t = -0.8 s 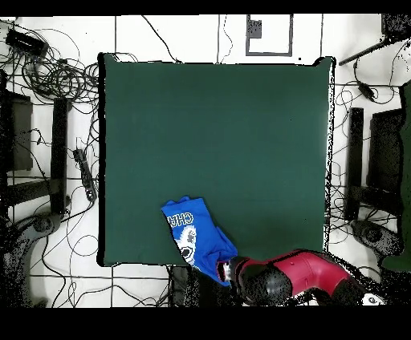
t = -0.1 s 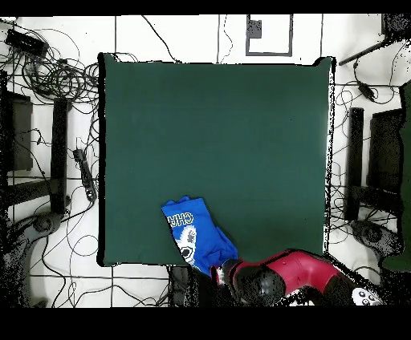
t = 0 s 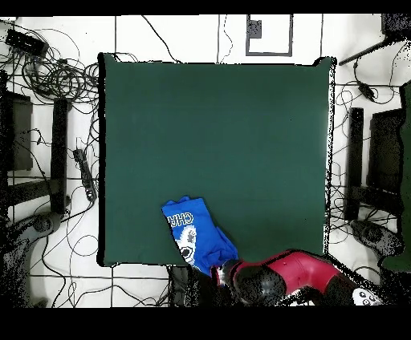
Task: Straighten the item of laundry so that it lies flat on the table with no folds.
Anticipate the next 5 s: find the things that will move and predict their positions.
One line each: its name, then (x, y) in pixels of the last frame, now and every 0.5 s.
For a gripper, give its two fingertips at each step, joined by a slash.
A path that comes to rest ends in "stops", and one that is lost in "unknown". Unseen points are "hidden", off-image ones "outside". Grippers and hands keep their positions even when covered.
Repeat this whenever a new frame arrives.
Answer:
gripper: (212, 267)/(224, 264) (222, 265)/(234, 263) (232, 263)/(243, 262) (231, 263)/(242, 262) (228, 259)/(239, 258) (226, 257)/(237, 255) (223, 258)/(234, 256) (225, 257)/(236, 256) (236, 255)/(237, 255) (243, 254)/(243, 254) (240, 254)/(252, 252)

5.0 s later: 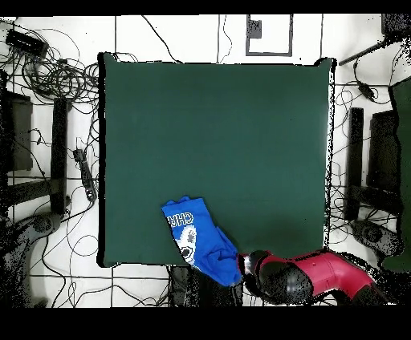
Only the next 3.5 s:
gripper: (240, 254)/(252, 252) (241, 254)/(253, 253) (238, 257)/(250, 256) (229, 264)/(240, 260) (225, 267)/(237, 263) (220, 275)/(232, 271) (217, 283)/(228, 278) (221, 282)/(222, 282)

